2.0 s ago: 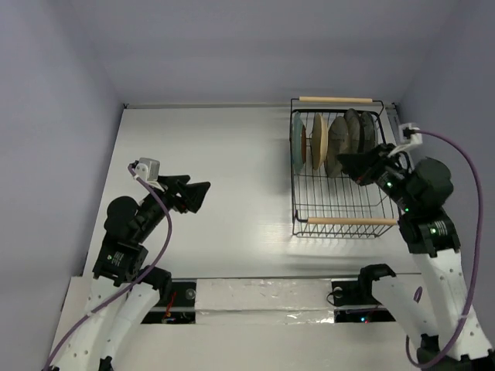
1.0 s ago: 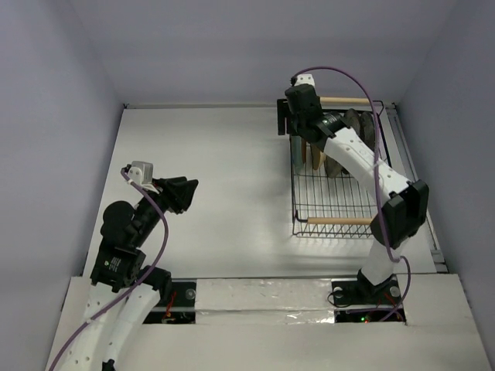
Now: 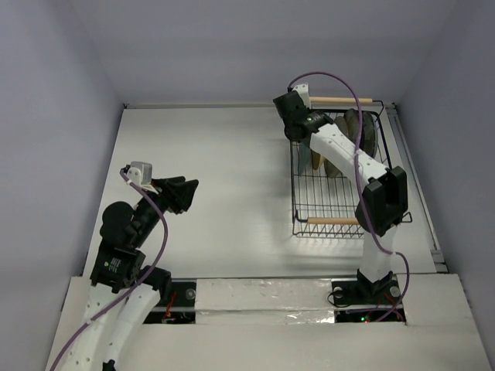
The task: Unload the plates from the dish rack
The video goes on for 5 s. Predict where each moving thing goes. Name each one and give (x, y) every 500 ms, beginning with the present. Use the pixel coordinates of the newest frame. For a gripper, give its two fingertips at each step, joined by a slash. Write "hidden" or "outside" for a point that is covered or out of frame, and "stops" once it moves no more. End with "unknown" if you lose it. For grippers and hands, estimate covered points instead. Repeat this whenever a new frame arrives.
teal plate: (302, 142) (309, 137) (311, 102) (210, 140) (201, 165) (203, 175) stops
left gripper: (185, 177)/(198, 181) (183, 177)/(197, 180) (179, 175)/(194, 178) (172, 175)/(187, 176) stops
right gripper: (293, 138)/(299, 138) (301, 132)/(307, 132) (322, 115)/(327, 118) (227, 130)/(231, 135) (216, 156)/(221, 159) (219, 174)/(227, 177) (221, 169)/(237, 172) (294, 130)/(309, 134) (302, 136)/(318, 138) (305, 136)/(318, 137) (305, 136)/(312, 136)

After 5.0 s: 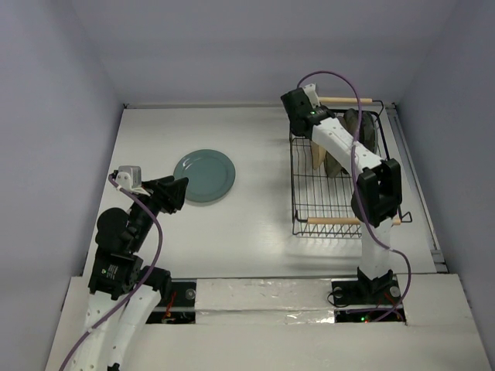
cream plate with bird pattern: (318, 141) (285, 139) (253, 136) (218, 150) (204, 171) (203, 172) stops
right gripper: (307, 136)/(314, 136) (285, 133)/(291, 135) (264, 130)/(269, 134) (234, 143)/(239, 148) (219, 165)/(225, 168) (217, 169)/(226, 172) (213, 171)/(229, 175) (268, 151)/(281, 154) (324, 146)/(339, 150) (330, 146)/(342, 147) (333, 143)/(340, 144)

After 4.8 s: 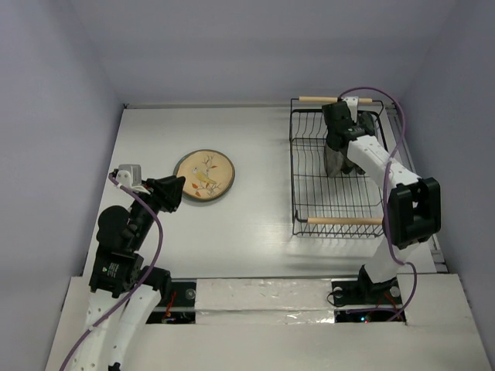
gray plate with reindeer pattern: (336, 147) (338, 139) (300, 125) (236, 142) (210, 165) (208, 170) stops
right gripper: (332, 145)/(339, 146) (334, 140)/(341, 141) (305, 128)/(311, 134) (250, 144)/(255, 151) (220, 164)/(228, 169) (214, 168)/(229, 175) (217, 177)/(233, 181) (289, 153)/(305, 157) (334, 143)/(350, 146) (340, 143)/(353, 145) (342, 140)/(349, 141)

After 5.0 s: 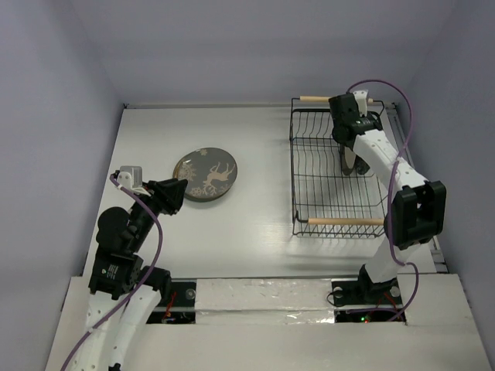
cream plate with dark metallic rim: (350, 141) (346, 133) (280, 148) (213, 163) (207, 169) (204, 173) stops
white plate with blue floral rim: (365, 143) (365, 143) (365, 143) (365, 143) (365, 143) (365, 143) (365, 143) (365, 143) (364, 143) (364, 141) (372, 136)
black wire dish rack with wooden handles: (344, 168) (344, 168) (344, 168) (344, 168) (344, 168) (344, 168) (344, 168) (344, 168) (344, 168) (347, 166) (354, 161)
right gripper: (342, 140)/(349, 141) (342, 136)/(348, 137) (287, 148)/(293, 150) (233, 159)/(238, 164) (222, 165)/(233, 170) (217, 171)/(232, 175) (252, 163)/(268, 164) (325, 143)/(341, 146) (347, 143)/(362, 144) (350, 139)/(358, 139) (359, 137)/(366, 137)

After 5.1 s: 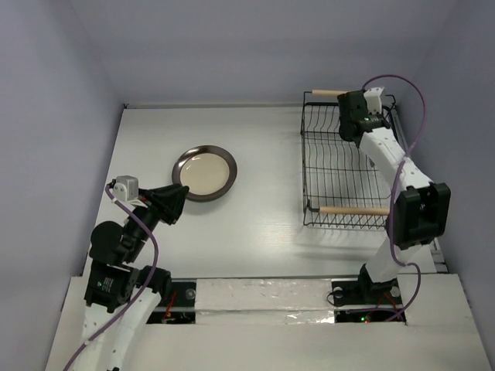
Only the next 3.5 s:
white plate with blue floral rim: (374, 134) (382, 107) (251, 120) (217, 155) (203, 168) stops
left gripper: (181, 184)/(189, 187) (181, 184)/(189, 187) (172, 181)/(192, 185) (169, 179)/(196, 182) (168, 179)/(196, 182) (165, 179)/(194, 180) (160, 175)/(189, 177) (153, 169)/(183, 172)
right gripper: (361, 137)/(368, 137) (378, 130)/(384, 131) (272, 137)/(278, 142) (235, 166)/(241, 171) (218, 174)/(227, 179) (225, 177)/(237, 184) (275, 173)/(285, 180) (365, 163)/(370, 165)

